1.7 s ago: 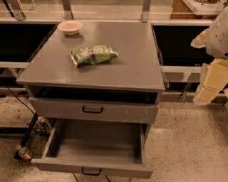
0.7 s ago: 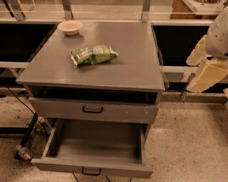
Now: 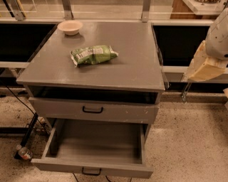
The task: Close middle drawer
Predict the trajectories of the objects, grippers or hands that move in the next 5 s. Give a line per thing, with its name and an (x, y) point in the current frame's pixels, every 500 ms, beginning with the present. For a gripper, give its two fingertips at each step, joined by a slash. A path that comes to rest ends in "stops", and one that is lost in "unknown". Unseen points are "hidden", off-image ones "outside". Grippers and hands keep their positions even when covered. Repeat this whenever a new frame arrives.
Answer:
robot gripper: (186, 75)/(187, 78) (189, 91)/(190, 95) (191, 98)/(191, 101) (189, 105)/(190, 109) (173, 145)/(175, 149) (170, 158)/(172, 161) (166, 165)/(168, 169) (162, 170)/(164, 173) (161, 171)/(162, 174) (159, 178)/(161, 180) outside

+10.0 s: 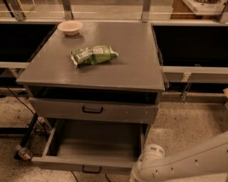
gray drawer with black handle: (95, 147) (95, 145) (95, 145) (95, 145) (96, 141) (96, 138) stops
robot gripper: (139, 171)/(131, 181) (139, 169)/(130, 181) (139, 168)/(130, 181) (139, 168)/(130, 181) (142, 162)/(129, 181) (144, 156)/(128, 181) (144, 156)/(128, 181) (144, 157)/(128, 181) (140, 161)/(129, 179) (137, 166)/(130, 177) (135, 170)/(130, 176)

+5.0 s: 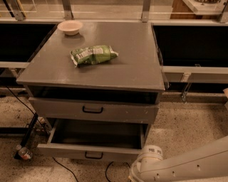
gray drawer with black handle: (96, 138) (96, 138) (96, 138) (96, 138) (97, 136) (97, 134) (97, 134) (97, 134) (97, 133) (98, 131) (98, 130)
robot gripper: (135, 170)/(130, 176) (134, 168)/(131, 172) (134, 165)/(132, 168) (132, 160)/(130, 164) (129, 156)/(127, 159) (127, 152)/(125, 156) (128, 152)/(125, 156) (128, 152)/(124, 157) (131, 150)/(122, 161) (135, 146)/(120, 164) (139, 143)/(117, 167)

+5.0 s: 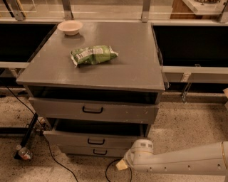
robot gripper: (139, 143)/(117, 167) (133, 147)/(120, 162) (128, 151)/(124, 157) (126, 151)/(123, 155) (125, 150)/(123, 153) (124, 149)/(122, 152) (123, 147)/(121, 151) (122, 145)/(120, 149) (123, 144)/(118, 150) (125, 143)/(116, 152) (128, 143)/(114, 153)

